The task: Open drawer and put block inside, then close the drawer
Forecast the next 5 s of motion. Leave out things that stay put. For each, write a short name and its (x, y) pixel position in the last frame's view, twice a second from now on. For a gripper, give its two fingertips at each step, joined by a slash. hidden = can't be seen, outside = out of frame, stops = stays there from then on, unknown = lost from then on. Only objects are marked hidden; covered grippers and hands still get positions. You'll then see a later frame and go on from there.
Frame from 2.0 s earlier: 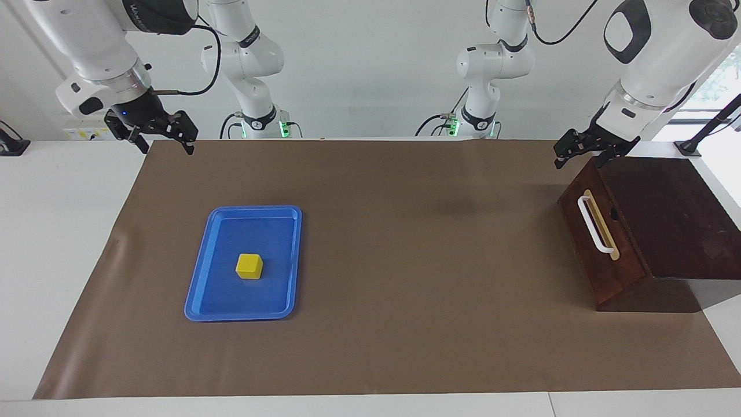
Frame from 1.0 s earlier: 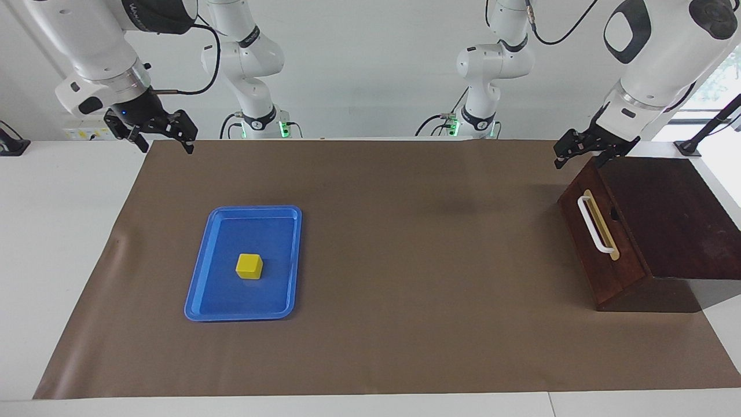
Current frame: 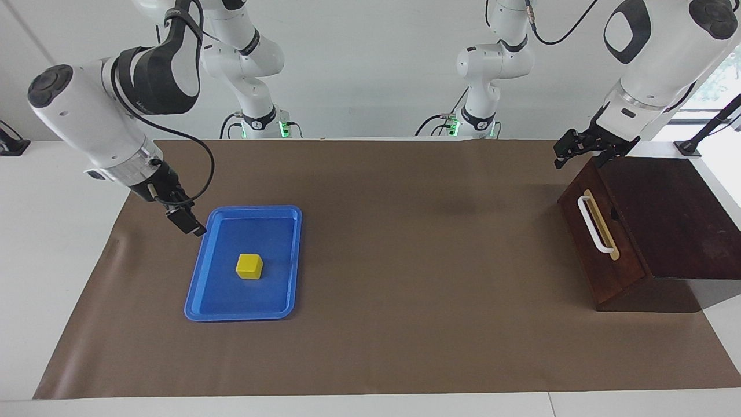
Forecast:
wooden drawer with white handle: (644, 227) (644, 227) (644, 227) (644, 227) (644, 227) (644, 227) (644, 227) (644, 227) (624, 227) (602, 227) (589, 227)
robot's left gripper: (559, 166)/(596, 165) (559, 166)/(596, 165) (559, 166)/(596, 165) (563, 169)/(600, 168) (573, 190)/(615, 185) (564, 224)/(603, 217) (567, 236)/(606, 230) (559, 244)/(596, 239) (540, 248)/(576, 242) (517, 248)/(553, 242) (505, 246)/(541, 240)
robot's right gripper: (193, 209)/(203, 235) (221, 232)/(219, 260) (236, 245)/(230, 276) (241, 244)/(235, 274) (242, 243)/(235, 274) (245, 244)/(237, 274) (244, 246)/(236, 276) (246, 248)/(237, 277) (247, 249)/(239, 276) (249, 255)/(243, 272) (249, 255)/(244, 272)

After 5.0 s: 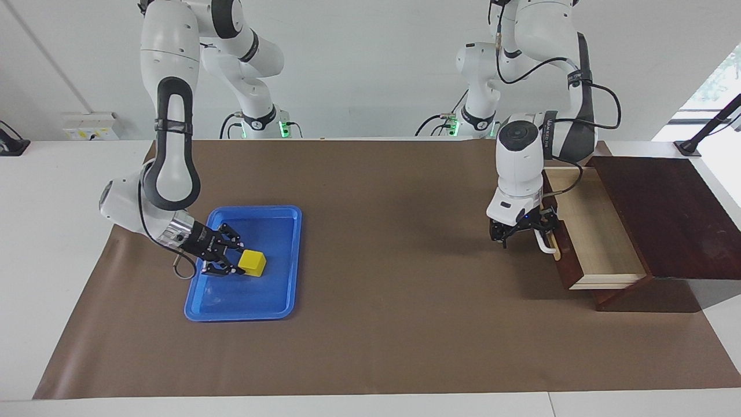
yellow block: (252, 263) (255, 262) (262, 259) (315, 251) (383, 235) (403, 229) stops
robot's left gripper: (505, 246)/(541, 240) (503, 244)/(538, 237) (507, 231)/(542, 220) (505, 225)/(523, 200) (501, 228)/(496, 195) (469, 235)/(454, 202) (433, 238)/(421, 206) (431, 250)/(418, 220) (420, 247)/(409, 219) (417, 244)/(411, 225) (417, 244)/(411, 225)
robot's right gripper: (249, 255)/(244, 272) (246, 256)/(241, 273) (257, 251)/(256, 269) (331, 243)/(333, 261) (384, 224)/(389, 242) (391, 224)/(395, 242) (399, 222)/(403, 240) stops

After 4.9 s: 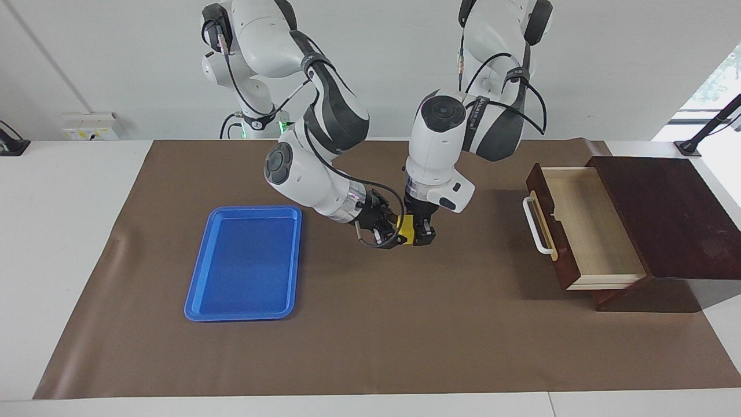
yellow block: (408, 229) (429, 224) (497, 213) (547, 212) (588, 212) (571, 212) (567, 213) (567, 213) (568, 213) (568, 213) (580, 213)
robot's left gripper: (417, 244)/(411, 225) (438, 237)/(432, 219) (548, 219)/(538, 199) (603, 219)/(593, 201) (597, 228)/(589, 210) (575, 227)/(569, 209) (574, 227)/(566, 205) (584, 227)/(572, 198) (541, 229)/(533, 199) (543, 231)/(536, 202) (567, 232)/(556, 203)
robot's right gripper: (398, 223)/(403, 241) (383, 227)/(387, 252) (309, 219)/(322, 240) (214, 184)/(239, 199) (183, 165)/(222, 174) (181, 168)/(222, 171) (170, 161)/(211, 162) (165, 160)/(206, 161) (157, 161)/(197, 163) (147, 163)/(187, 166) (148, 162)/(188, 166)

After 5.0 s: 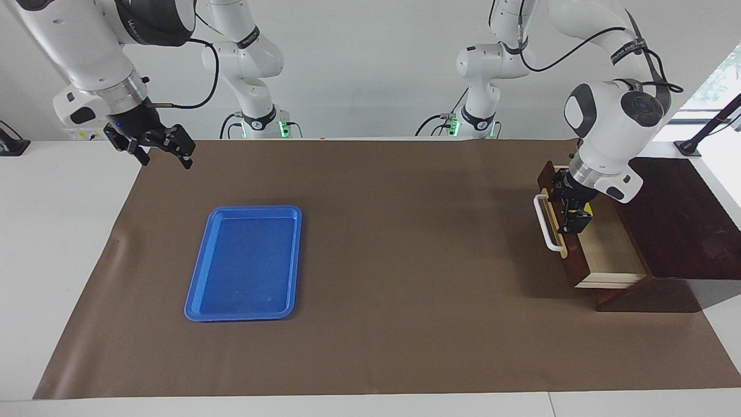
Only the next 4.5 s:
wooden drawer with white handle: (596, 225) (625, 226) (640, 227) stops
robot's left gripper: (567, 232)/(556, 203) (595, 230)/(580, 202) (613, 227)/(598, 199) (610, 222)/(600, 194) (580, 191)/(594, 168) (562, 173)/(592, 162) (559, 166)/(592, 158) (562, 158)/(598, 153) (555, 155)/(591, 152) (555, 153)/(591, 151)

